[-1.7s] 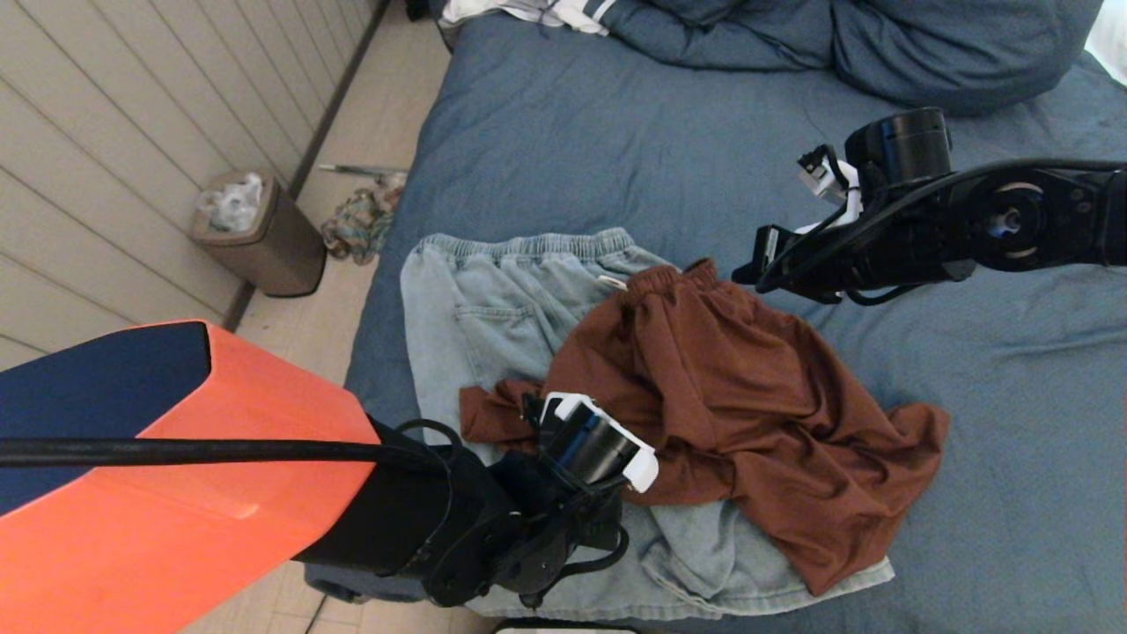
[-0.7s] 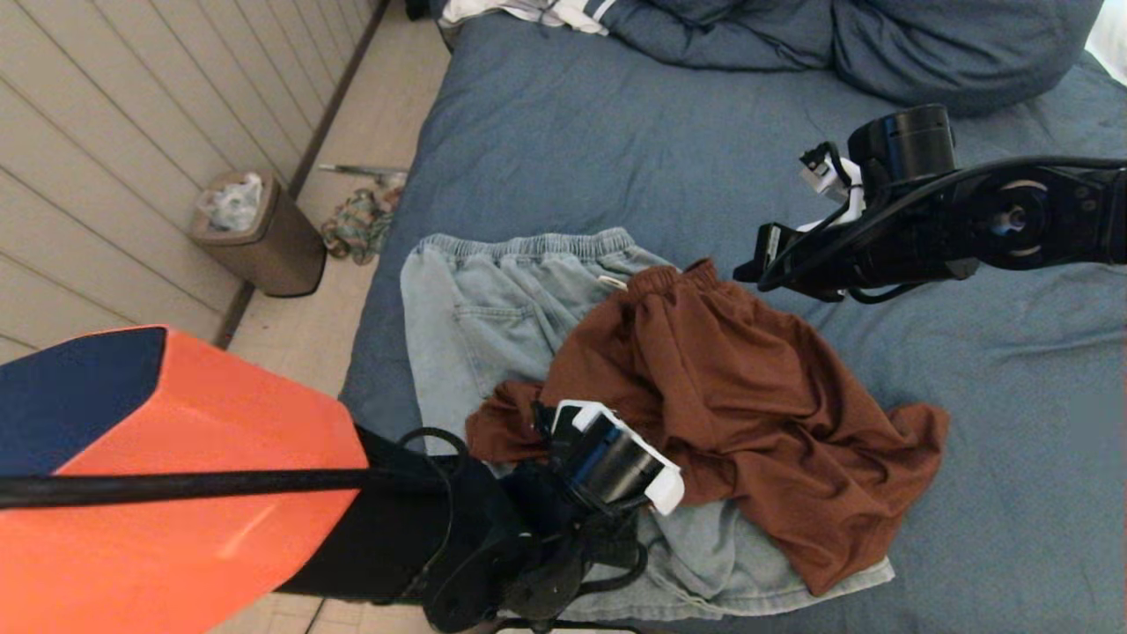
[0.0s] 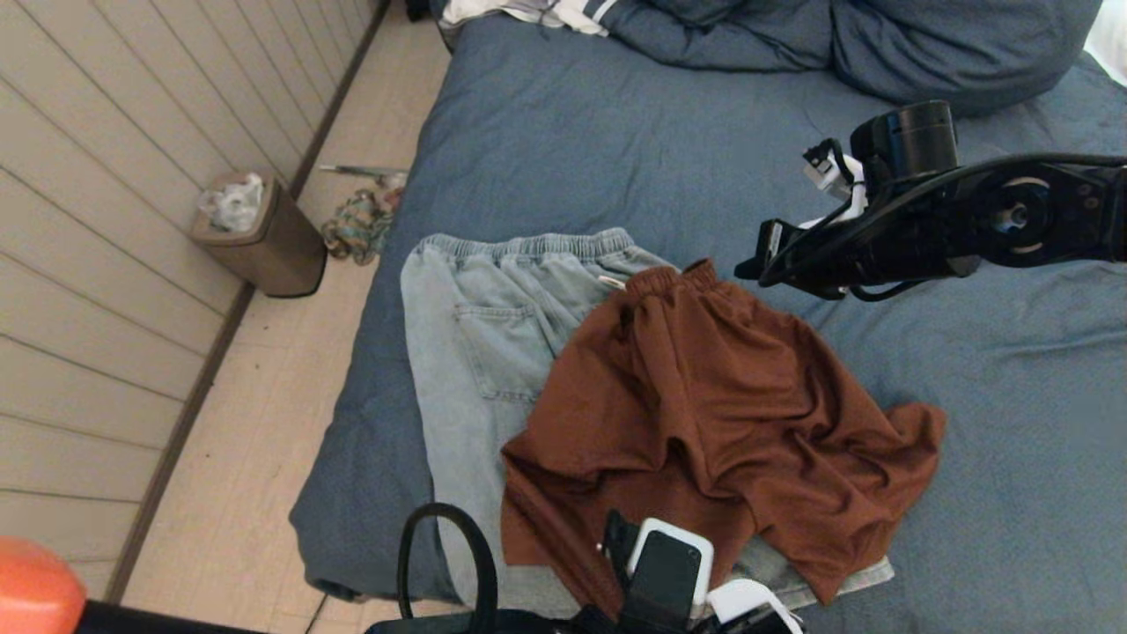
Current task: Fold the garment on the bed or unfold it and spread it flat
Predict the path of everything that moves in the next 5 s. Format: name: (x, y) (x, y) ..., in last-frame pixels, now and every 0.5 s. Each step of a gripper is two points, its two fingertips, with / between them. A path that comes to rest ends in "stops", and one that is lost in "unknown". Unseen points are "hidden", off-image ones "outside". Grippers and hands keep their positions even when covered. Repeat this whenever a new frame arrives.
robot's left gripper: outside outside outside (609, 496)/(611, 497) (589, 505)/(607, 511) (588, 514)/(671, 544) (538, 392)/(582, 394) (555, 356)/(557, 355) (554, 323)/(569, 321) (562, 317)/(619, 311) (573, 339)/(639, 338)

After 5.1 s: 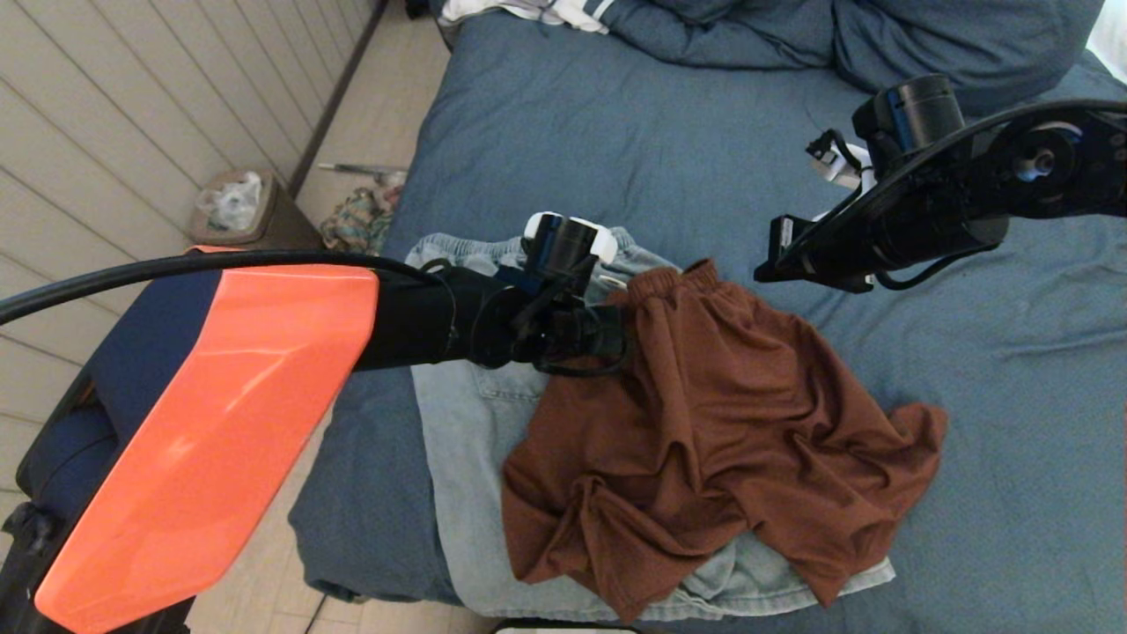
brown shorts: (708, 435) (701, 431) (694, 428) (675, 421) (676, 423) stops
robot's left gripper: (575, 334)/(627, 332) (587, 307)/(589, 307) (531, 282)/(533, 282) (470, 289)/(472, 289) (465, 279)/(497, 276) (440, 283)/(486, 278) (475, 361)/(477, 361) (501, 410)/(503, 410) (488, 418)/(489, 418) (490, 419)/(491, 419) (493, 405)/(495, 405)
robot's right gripper: (755, 275)/(757, 276) (757, 276)/(760, 277) (757, 275)/(759, 275) (743, 268)/(745, 268) (744, 269)/(746, 270) (740, 263)/(742, 264) (677, 295)/(679, 295) (589, 435)/(591, 435) (563, 457)/(566, 456) (542, 438)/(545, 437) (587, 524)/(590, 523)

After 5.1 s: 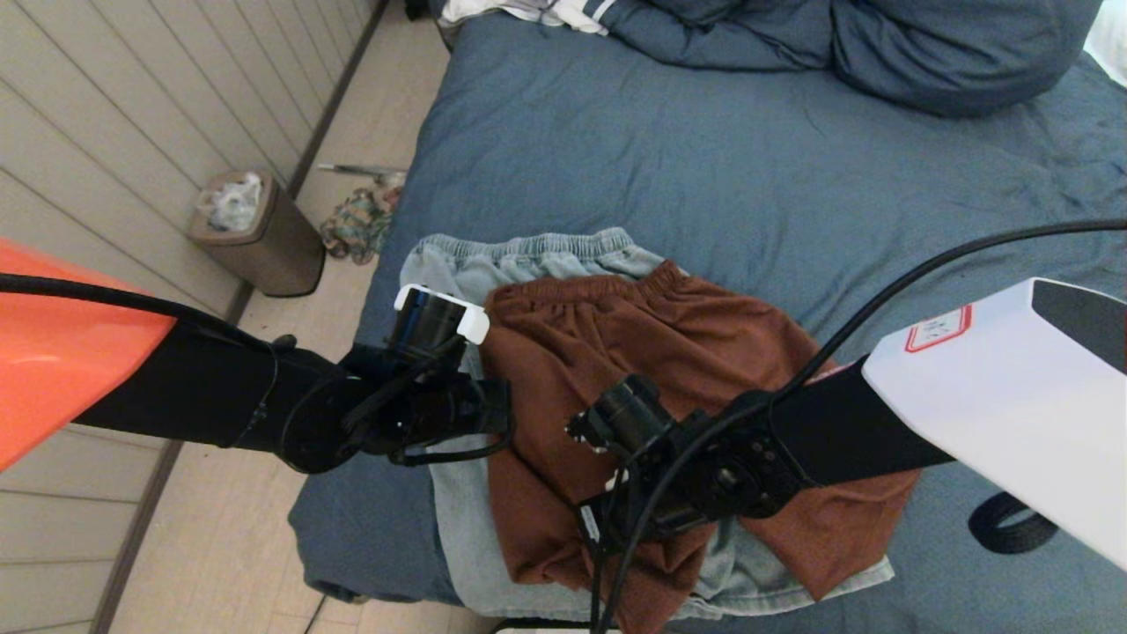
robot's left gripper: (492, 404)/(494, 404) (488, 400)/(489, 399) (469, 383)/(471, 383) (449, 399)/(451, 398) (429, 393)/(430, 393) (410, 387)/(411, 386) (393, 389)/(395, 388) (350, 398)/(352, 398) (268, 421)/(270, 420) (269, 423)/(271, 422) (181, 448)/(183, 447)
robot's right gripper: (596, 535)/(598, 533) (680, 632)/(682, 632) (658, 566)/(660, 565) (598, 524)/(600, 523) (565, 572)/(567, 570) (525, 625)/(527, 623) (519, 632)/(521, 631) (606, 441)/(609, 440) (812, 344)/(815, 344) (845, 318)/(847, 318) (885, 336)/(888, 336)

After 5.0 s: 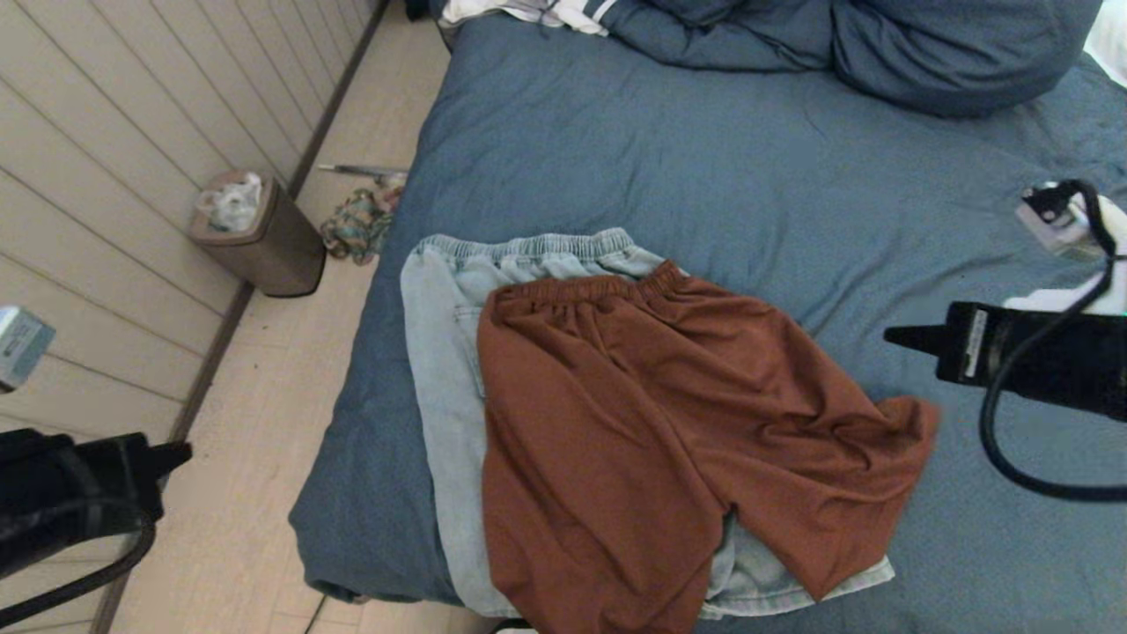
robot's left gripper: (181, 448)/(183, 447) outside outside outside outside outside outside stops
robot's right gripper: (885, 336)/(888, 336) (1106, 520)/(1109, 520) outside outside outside outside stops

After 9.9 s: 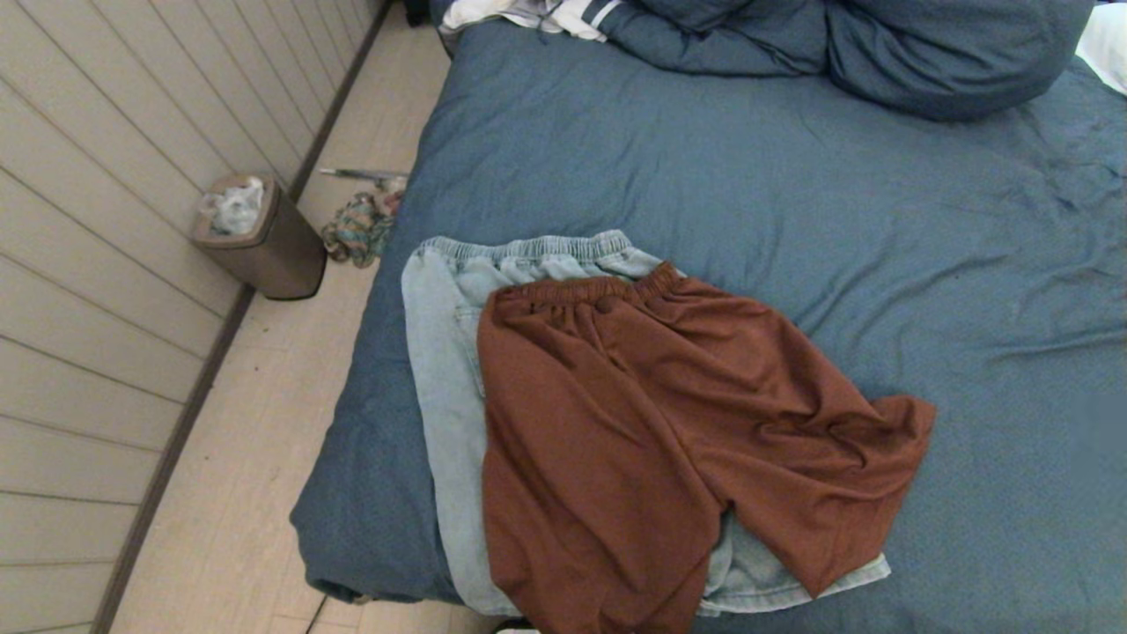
robot's left gripper: outside outside (161, 329)/(163, 328) (385, 259)/(386, 258) (455, 269)/(456, 269) (474, 284)/(475, 284) (487, 274)/(488, 273) (520, 255)/(522, 254) (535, 284)/(538, 282) (516, 288)/(552, 267) (483, 276)/(532, 247)
robot's right gripper: outside outside (1000, 309)/(1003, 310) (774, 236)/(776, 237) (687, 265)/(689, 265) (662, 281)/(698, 286) (650, 291)/(702, 298) (649, 293)/(706, 301) (652, 298)/(712, 307) stops

